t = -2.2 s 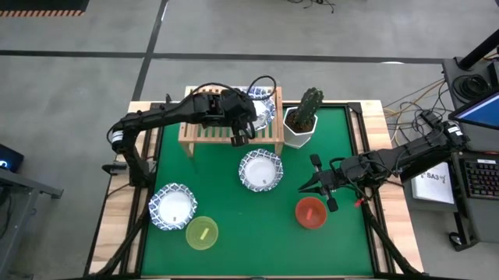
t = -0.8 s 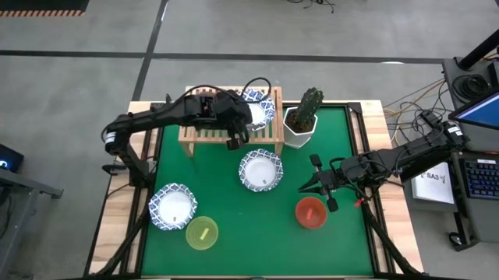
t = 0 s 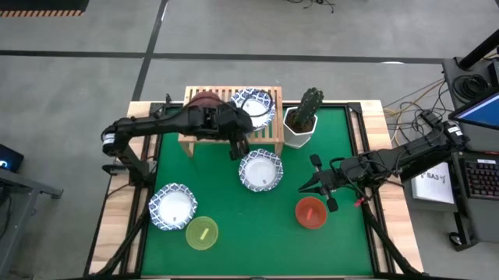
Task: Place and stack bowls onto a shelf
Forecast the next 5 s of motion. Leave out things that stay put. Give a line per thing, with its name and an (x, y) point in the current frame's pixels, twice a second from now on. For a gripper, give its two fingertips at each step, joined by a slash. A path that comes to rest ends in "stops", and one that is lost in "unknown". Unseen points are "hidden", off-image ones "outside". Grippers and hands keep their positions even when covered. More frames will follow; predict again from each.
red bowl: (311, 212) (311, 212) (311, 212) (311, 212) (311, 212) (304, 212) (290, 213) (282, 216) (278, 218) (275, 220) (273, 220)
robot's left gripper: (246, 133)/(246, 133) (239, 172)/(239, 173) (234, 185)/(234, 185) (232, 184)/(232, 185) (232, 185)/(232, 185) (235, 185)/(235, 185) (247, 192)/(245, 202) (266, 209)/(262, 217) (265, 222)/(259, 229) stops
robot's right gripper: (299, 191)/(298, 191) (296, 191)/(296, 190) (299, 197)/(299, 197) (307, 200)/(307, 197) (308, 204)/(308, 197) (305, 200)/(305, 200) (287, 199)/(287, 199) (280, 205)/(280, 205) (275, 211)/(275, 211) (270, 209)/(270, 209) (268, 206)/(268, 206)

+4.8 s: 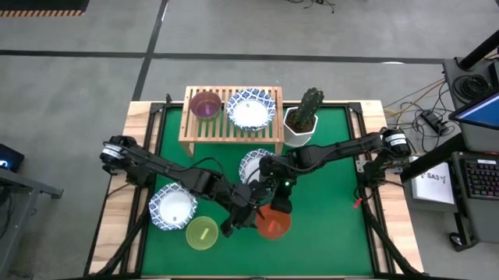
red bowl: (273, 221) (272, 218) (271, 213) (261, 207) (239, 174) (210, 116) (202, 100) (203, 102) stops
robot's left gripper: (264, 220)/(258, 228) (261, 222)/(257, 226) (258, 224)/(258, 224) (255, 224)/(255, 224) (235, 196)/(235, 196) (207, 127)/(207, 127) (202, 112)/(202, 112) (205, 113)/(205, 113) (204, 110)/(204, 114) (208, 115)/(209, 119) (218, 140)/(219, 144)
robot's right gripper: (269, 207)/(269, 207) (268, 206)/(268, 206) (266, 204)/(265, 200) (264, 197)/(264, 190) (280, 187)/(277, 179) (285, 195)/(281, 186) (285, 198)/(282, 188) (286, 198)/(282, 189) (285, 198)/(282, 189) (281, 196)/(278, 187) (272, 193)/(271, 184)

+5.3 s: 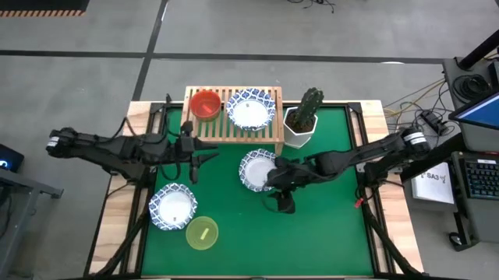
blue and white patterned bowl: (260, 170) (260, 170) (260, 170) (257, 174) (242, 180) (235, 160) (245, 127) (252, 103) stops
robot's left gripper: (219, 146)/(220, 151) (207, 144)/(208, 148) (203, 143)/(204, 147) stops
robot's right gripper: (267, 196)/(267, 187) (259, 196)/(259, 187) (260, 194)/(260, 186) (259, 191)/(259, 191) (248, 197)/(248, 197) (246, 178)/(246, 178) (251, 147)/(251, 147) (254, 119)/(254, 119) (253, 119)/(253, 118) (252, 124)/(253, 118) (254, 141)/(254, 135)

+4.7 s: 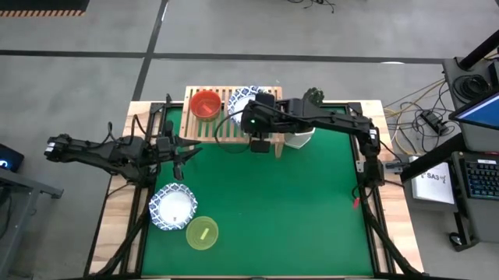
translucent yellow-green bowl: (202, 233) (202, 233) (202, 233) (202, 233) (202, 233) (203, 233) (206, 225) (208, 174) (201, 116) (200, 99) (203, 102)
robot's left gripper: (201, 142)/(202, 147) (206, 145)/(207, 149) (219, 172)/(219, 176) (214, 200)/(214, 204) (209, 214)/(209, 223) (209, 216)/(208, 224) (208, 220)/(208, 220) (213, 198)/(213, 198) (188, 99)/(188, 99) (186, 88)/(186, 88) (191, 91)/(191, 91)
robot's right gripper: (252, 126)/(253, 120) (259, 156)/(259, 150) (272, 189)/(272, 186) (283, 193)/(282, 191) (289, 193)/(289, 190) stops

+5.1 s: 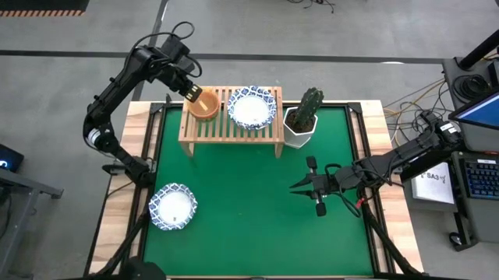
blue and white patterned bowl: (172, 206) (172, 206) (172, 206) (172, 206) (172, 206) (172, 206) (174, 206) (186, 207) (215, 198) (244, 168) (246, 126)
robot's left gripper: (190, 91)/(191, 91) (197, 98)/(198, 99) (205, 157)/(206, 159) (194, 205)/(197, 208) (190, 205)/(198, 212) (188, 209)/(195, 216) (192, 214)/(194, 216) (194, 221)/(194, 221) (215, 225)/(215, 225) (236, 188)/(236, 188) (242, 132)/(242, 132)

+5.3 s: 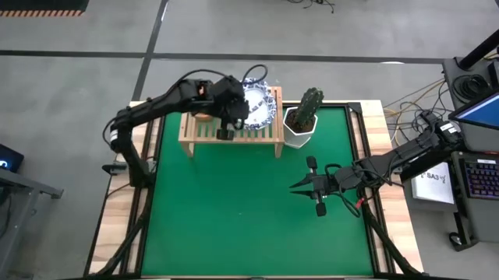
robot's left gripper: (241, 115)/(241, 115) (243, 113)/(243, 113) (245, 108)/(245, 115) (250, 119)/(250, 127) (251, 141)/(251, 143) (228, 157)/(228, 157) (203, 154)/(203, 155) (193, 155)/(193, 156) (190, 156)/(190, 156) (196, 165)/(196, 166) (197, 163)/(196, 163)
robot's right gripper: (290, 191)/(290, 188) (290, 191)/(290, 188) (290, 191)/(290, 188) (290, 191)/(290, 188) (291, 191)/(290, 189) (296, 180)/(295, 177) (302, 168)/(302, 165) (311, 167)/(311, 165) (321, 165)/(320, 163) (326, 171)/(325, 170) (320, 180)/(320, 179)

